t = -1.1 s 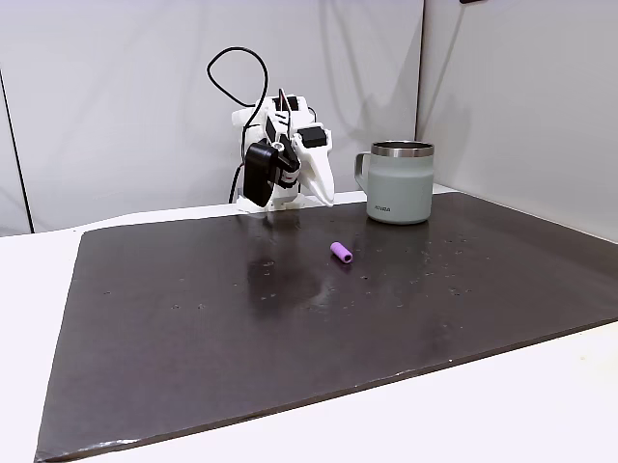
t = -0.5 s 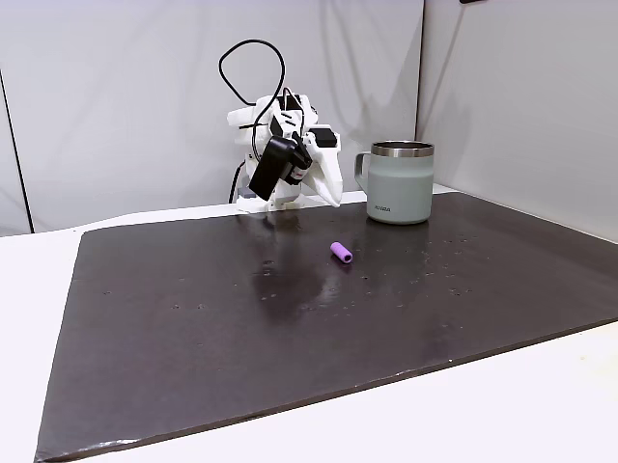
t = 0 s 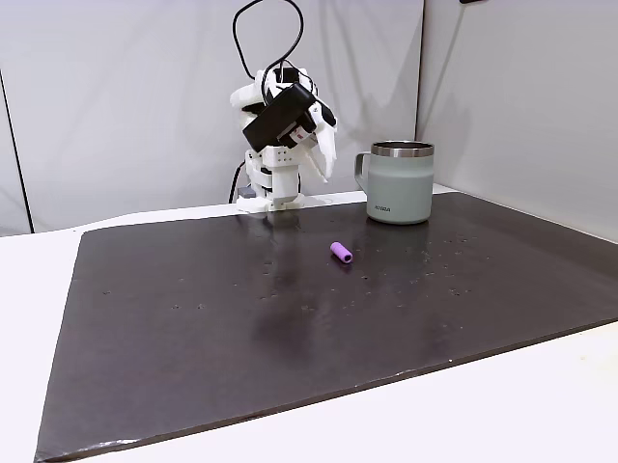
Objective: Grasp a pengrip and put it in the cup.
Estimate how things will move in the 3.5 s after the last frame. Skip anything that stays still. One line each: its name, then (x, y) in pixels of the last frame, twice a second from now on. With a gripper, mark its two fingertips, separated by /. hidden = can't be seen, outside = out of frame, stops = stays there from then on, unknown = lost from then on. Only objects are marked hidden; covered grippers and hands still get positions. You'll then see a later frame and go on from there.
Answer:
purple pen grip: (341, 253) (341, 253) (341, 253) (341, 253) (340, 253) (337, 254) (346, 203) (359, 140)
white robot gripper: (325, 183)/(328, 178) (324, 219)/(329, 214) (320, 228)/(352, 222) (317, 242)/(356, 236) (323, 251)/(360, 245) (327, 259)/(345, 255) (340, 210)/(352, 205) (354, 147)/(364, 141)

